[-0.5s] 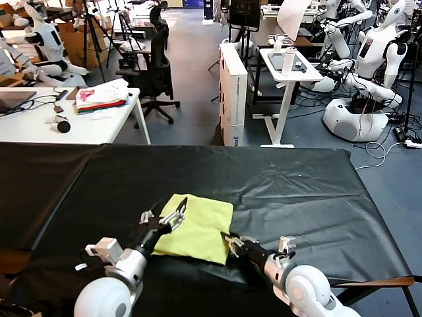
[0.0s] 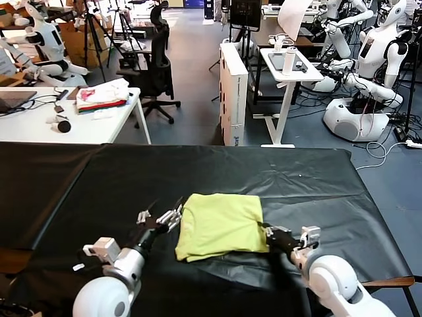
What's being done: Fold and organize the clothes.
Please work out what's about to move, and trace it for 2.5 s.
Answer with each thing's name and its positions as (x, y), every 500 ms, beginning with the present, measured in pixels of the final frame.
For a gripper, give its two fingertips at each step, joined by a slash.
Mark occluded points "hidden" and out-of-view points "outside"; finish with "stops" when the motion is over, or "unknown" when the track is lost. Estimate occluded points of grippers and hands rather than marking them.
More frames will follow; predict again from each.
yellow-green folded T-shirt: (221, 225) (244, 223) stops
robot's left gripper: (159, 198)/(183, 196) (159, 199)/(182, 198) (157, 200)/(180, 198) (131, 202)/(159, 203) (93, 246)/(125, 247) (80, 273)/(113, 272)
robot's right gripper: (251, 220)/(249, 221) (276, 217)/(274, 218) (305, 202)/(287, 208) (330, 191)/(300, 199) (336, 233)/(304, 236) (331, 254)/(299, 257)

